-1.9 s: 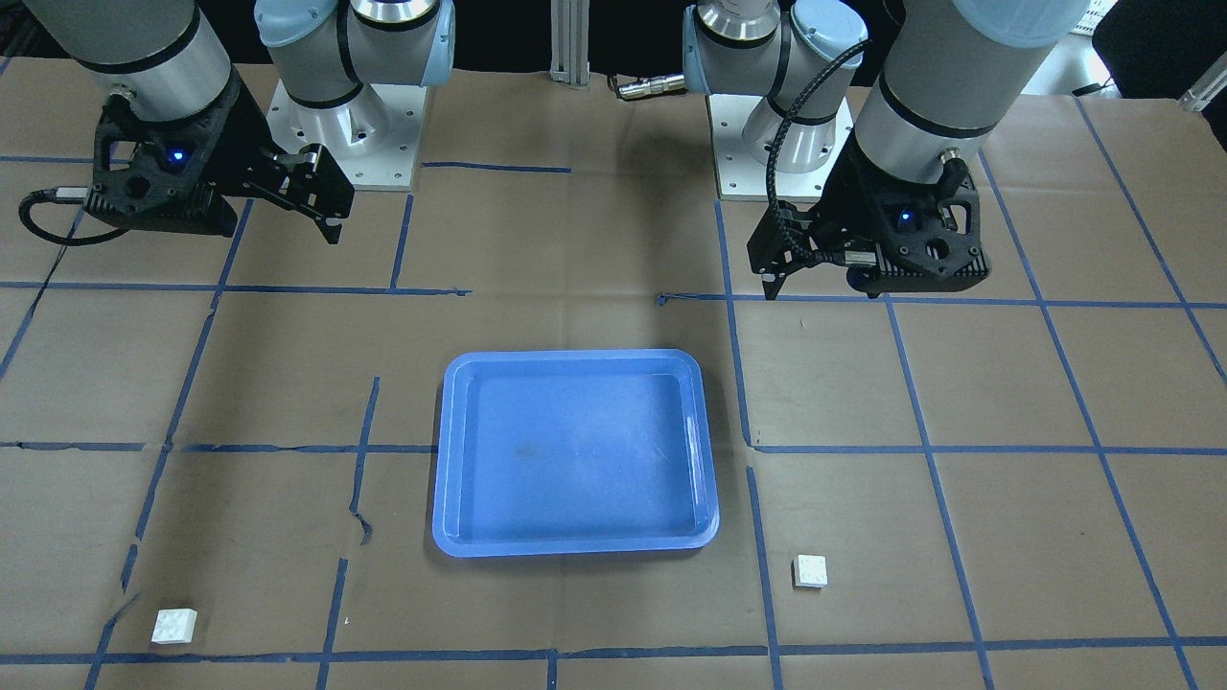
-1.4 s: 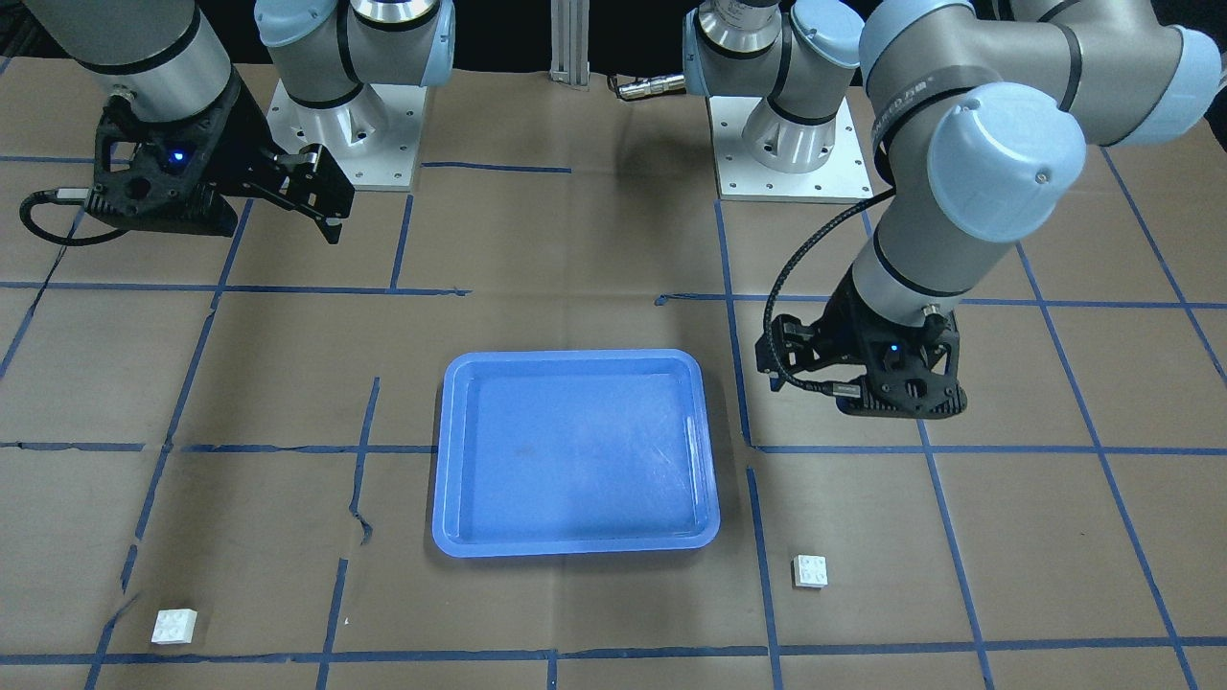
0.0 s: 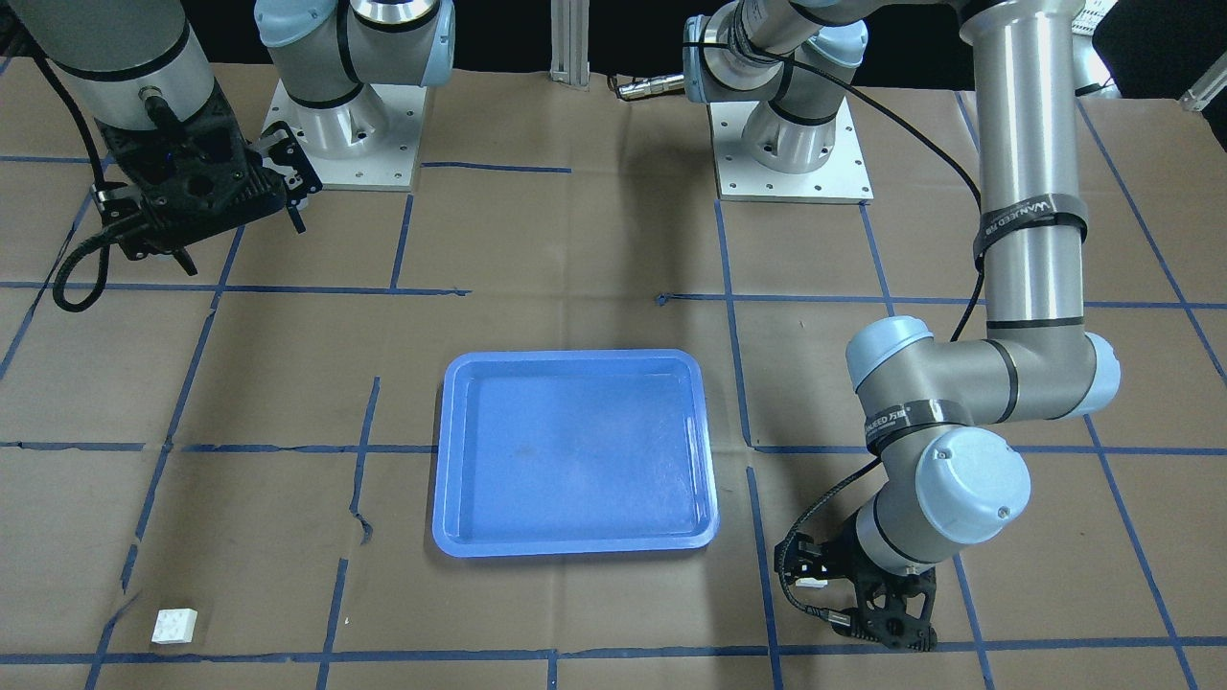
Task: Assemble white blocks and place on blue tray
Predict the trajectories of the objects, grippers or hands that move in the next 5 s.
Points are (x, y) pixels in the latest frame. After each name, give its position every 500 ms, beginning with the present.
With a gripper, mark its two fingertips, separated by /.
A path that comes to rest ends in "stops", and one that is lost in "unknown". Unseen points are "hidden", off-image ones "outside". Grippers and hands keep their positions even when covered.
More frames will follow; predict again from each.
white block: (809, 571) (809, 571) hidden hidden (621, 466) (614, 459) (601, 448) (589, 437) stops
robot's left gripper: (856, 593)/(787, 579) (841, 589)/(790, 577) (824, 582)/(797, 569) (748, 554)/(730, 528) (629, 483)/(623, 455) (587, 455)/(587, 429) (572, 452)/(575, 427) (574, 447)/(577, 423) (575, 445)/(577, 420) (573, 455)/(576, 403) (568, 456)/(572, 392)
robot's right gripper: (293, 236)/(198, 279) (265, 255)/(187, 319) (183, 338)/(117, 422) (105, 442)/(54, 542) (92, 516)/(52, 617) (131, 538)/(105, 631) (157, 573)/(135, 663) (168, 572)/(148, 658) (184, 561)/(167, 644) (185, 563)/(168, 642) (186, 580)/(175, 630)

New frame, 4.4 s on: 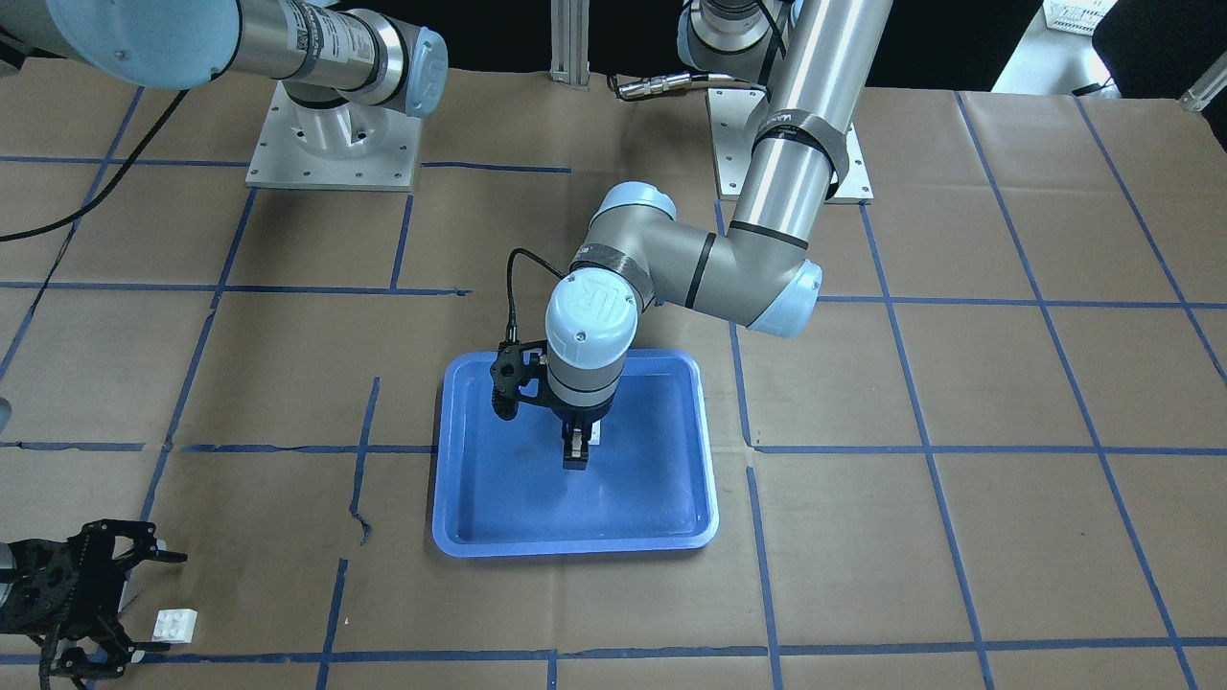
white block: (174, 625) (179, 611) (170, 597) (154, 584) (138, 571) (228, 543) (331, 515) (433, 486) (493, 465) (539, 447) (545, 434)
robot's left gripper: (573, 453)/(576, 407) (568, 457)/(572, 393) (568, 454)/(571, 390) (569, 419)/(569, 351) (605, 356)/(595, 285) (635, 291)/(613, 222) (691, 254)/(634, 199) (776, 255)/(692, 222) (833, 255)/(743, 240) (879, 262)/(790, 253) (882, 265)/(794, 256)
robot's right gripper: (185, 562)/(168, 642) (187, 577)/(175, 632) (180, 593)/(173, 625) (163, 597)/(154, 629) (143, 558)/(133, 592) (200, 489)/(193, 522) (307, 462)/(302, 494) (431, 466)/(425, 496) (511, 454)/(504, 481) (546, 428)/(541, 452) (547, 421)/(543, 444)

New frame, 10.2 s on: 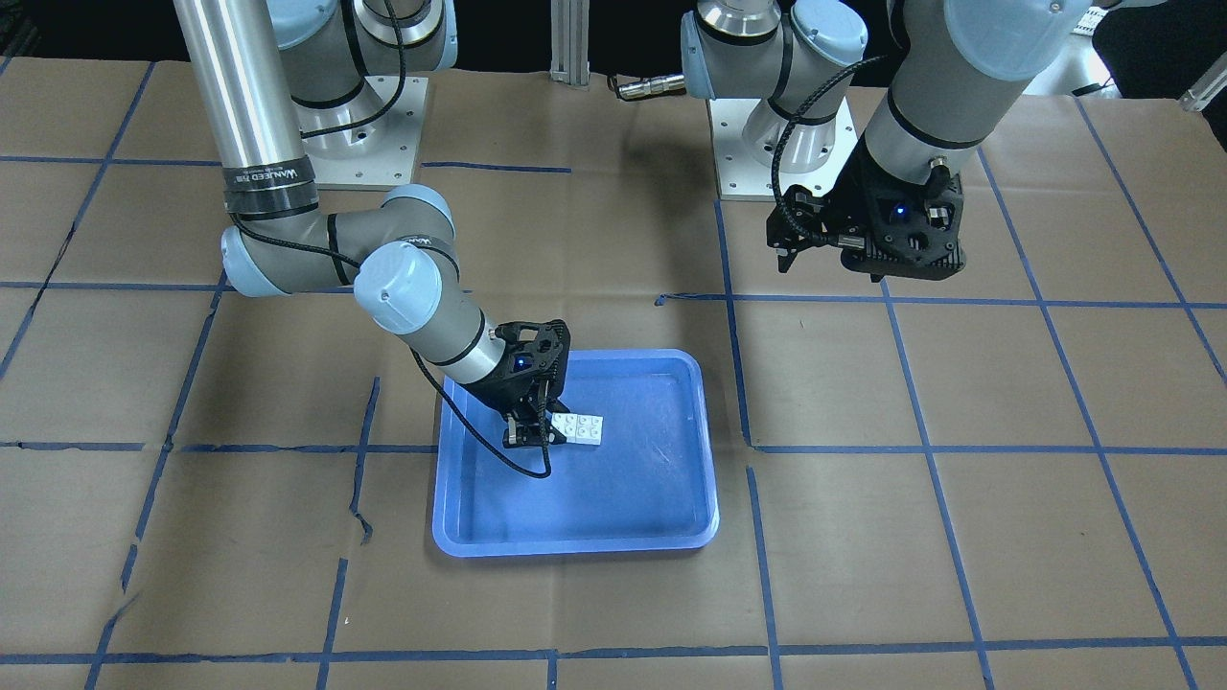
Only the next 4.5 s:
robot's right gripper: (565, 416)/(562, 439) (565, 415)/(561, 438) (565, 415)/(561, 438) (565, 415)/(561, 438) (565, 409)/(560, 443) (564, 398)/(556, 453) (552, 393)/(537, 457) (495, 360)/(462, 428) (416, 321)/(341, 368) (370, 253)/(277, 267)

